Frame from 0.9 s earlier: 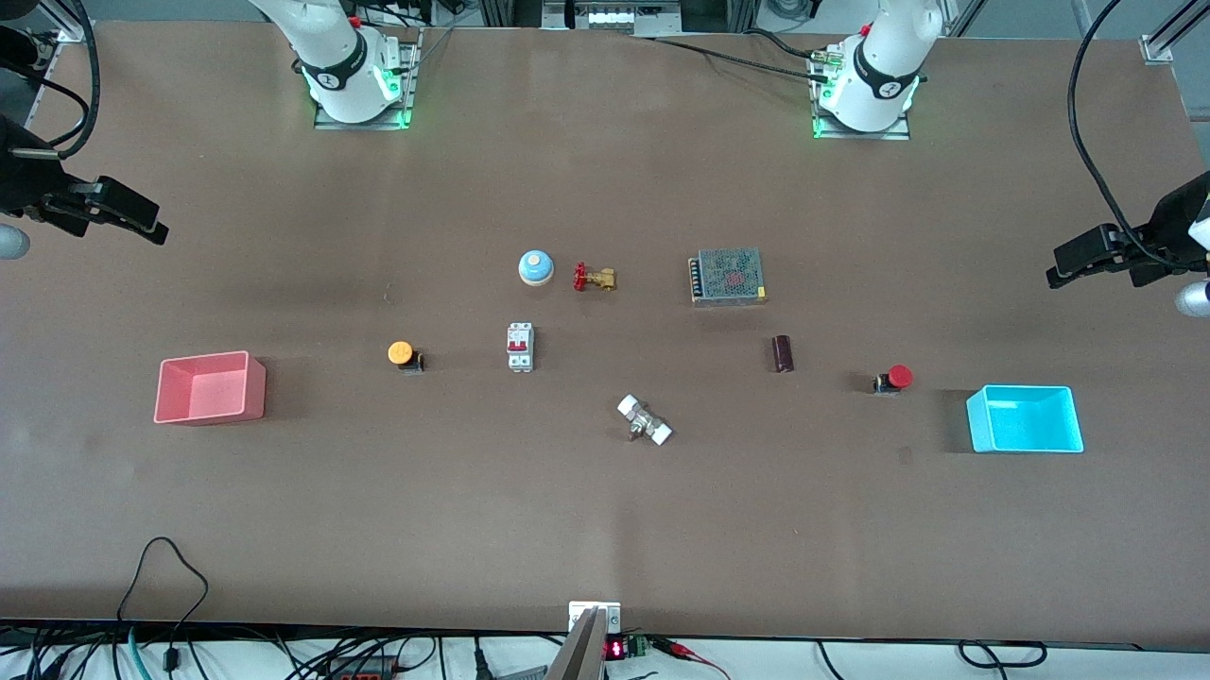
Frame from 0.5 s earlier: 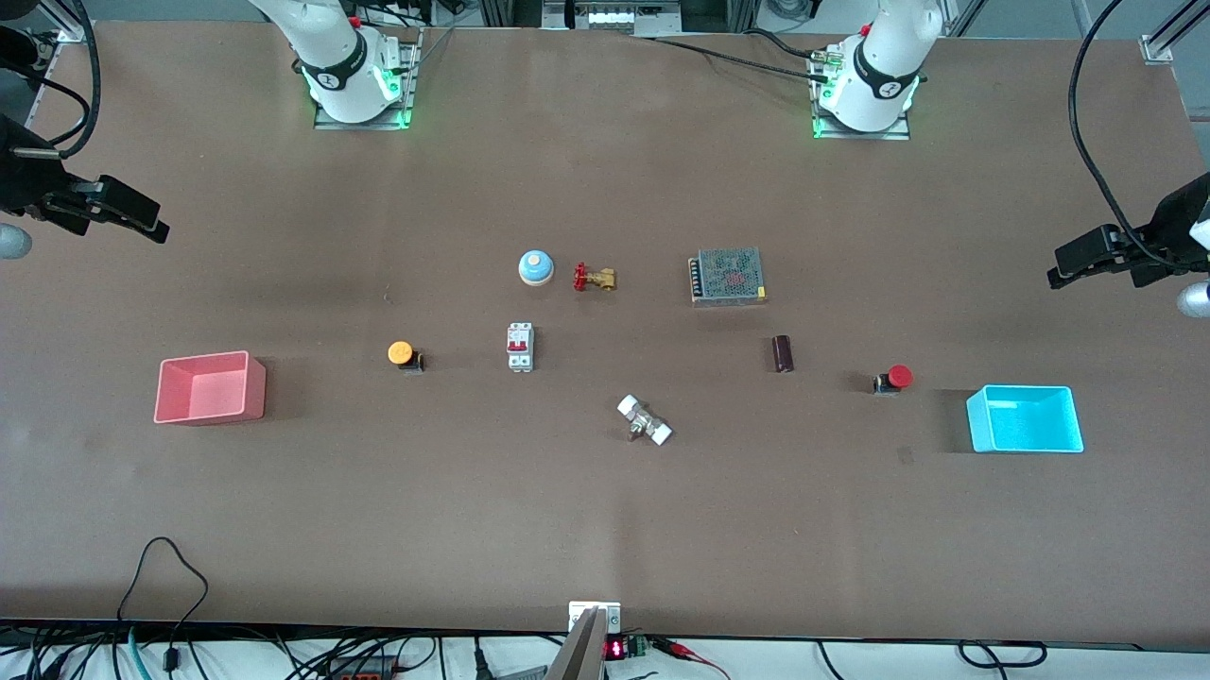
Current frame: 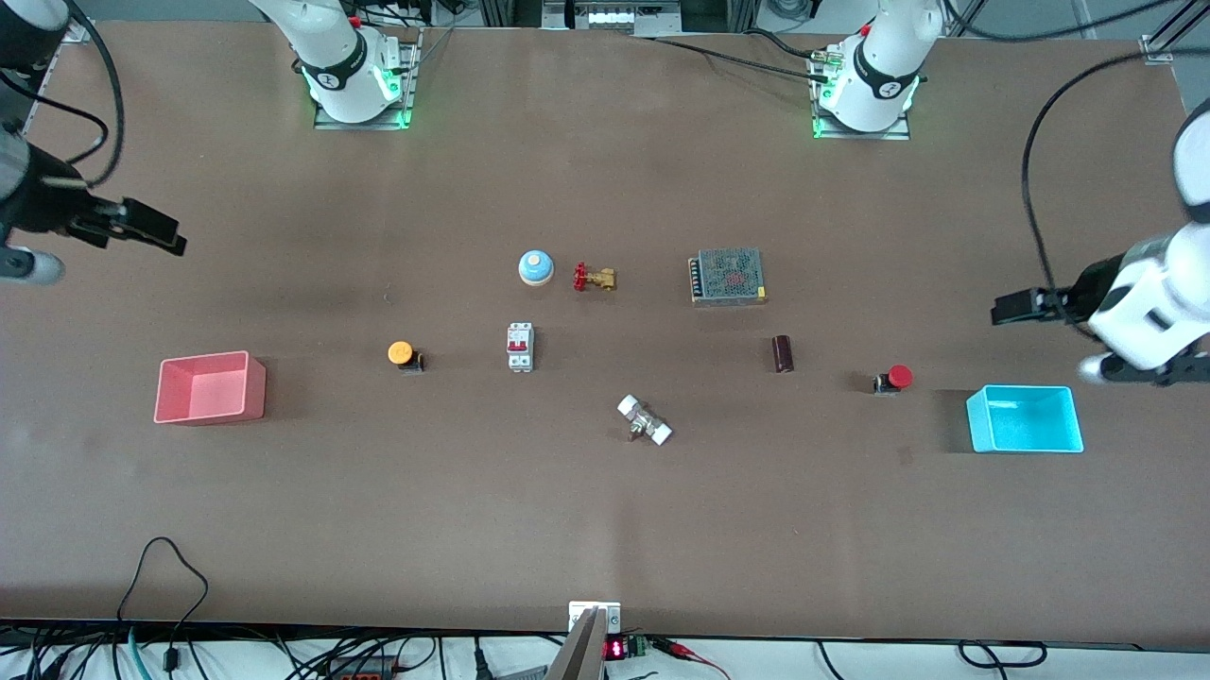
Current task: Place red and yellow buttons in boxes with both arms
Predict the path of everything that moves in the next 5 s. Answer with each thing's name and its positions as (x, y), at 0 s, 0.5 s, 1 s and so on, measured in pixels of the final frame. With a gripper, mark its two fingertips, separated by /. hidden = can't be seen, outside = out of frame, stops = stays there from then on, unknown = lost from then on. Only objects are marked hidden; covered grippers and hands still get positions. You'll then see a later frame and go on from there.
yellow push button: (405, 355) (405, 355) (405, 355) (405, 355) (405, 355) (405, 355) (405, 355) (398, 359) (280, 358) (213, 376) (191, 394)
red push button: (892, 380) (892, 380) (892, 380) (892, 380) (892, 380) (892, 380) (892, 380) (916, 381) (992, 370) (1032, 383) (1045, 404)
robot's left gripper: (995, 317)/(1062, 317) (943, 350)/(1002, 350) (892, 378)/(944, 380) (876, 377)/(926, 378) (874, 375)/(921, 376) (867, 373)/(911, 375) (872, 373)/(902, 375) (891, 378)/(913, 379) (974, 357)/(999, 356) (1037, 377)/(1061, 375) (1028, 398)/(1052, 396)
robot's right gripper: (109, 242)/(179, 249) (215, 316)/(276, 318) (308, 339)/(365, 336) (356, 354)/(408, 348) (361, 360)/(412, 351) (374, 363)/(424, 356) (383, 364)/(422, 358) (392, 365)/(414, 362) (286, 366)/(311, 364) (164, 368)/(188, 366) (185, 400)/(208, 397)

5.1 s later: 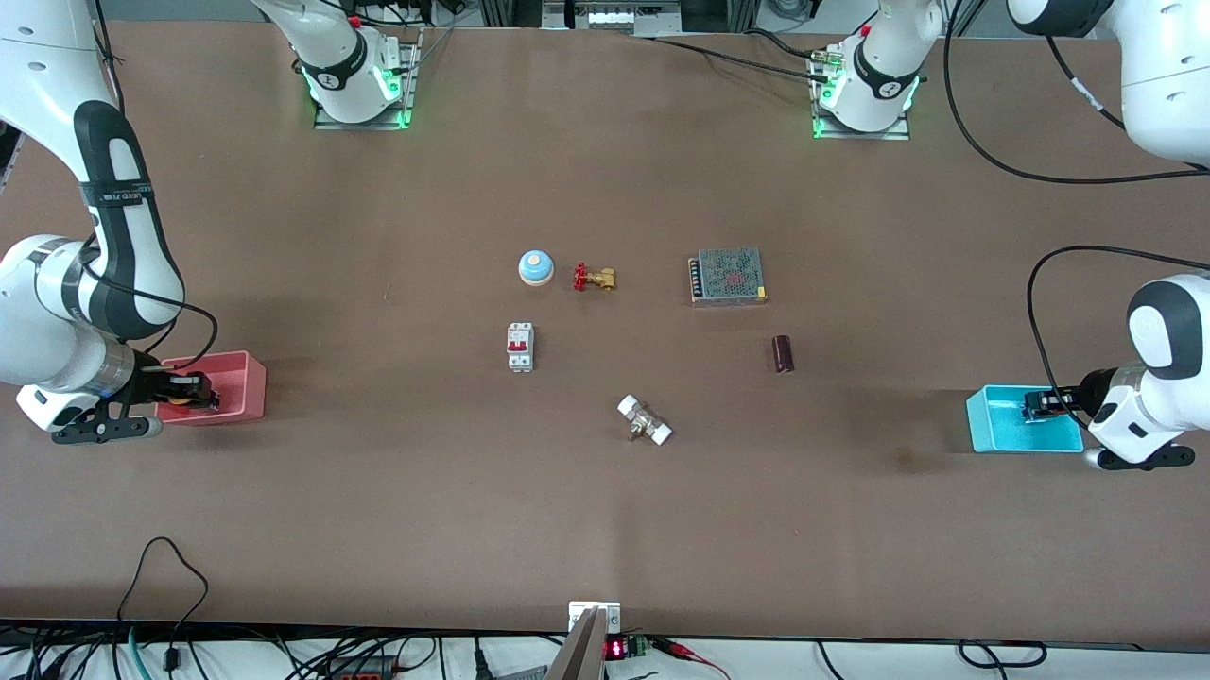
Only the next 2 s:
red push button: (1044, 408) (1032, 414) (1023, 420) stops
robot's left gripper: (1028, 401)/(1051, 400) (1018, 408)/(1041, 406) (1008, 413)/(1030, 413) (1000, 424)/(1043, 424) (1042, 395)/(1102, 400)

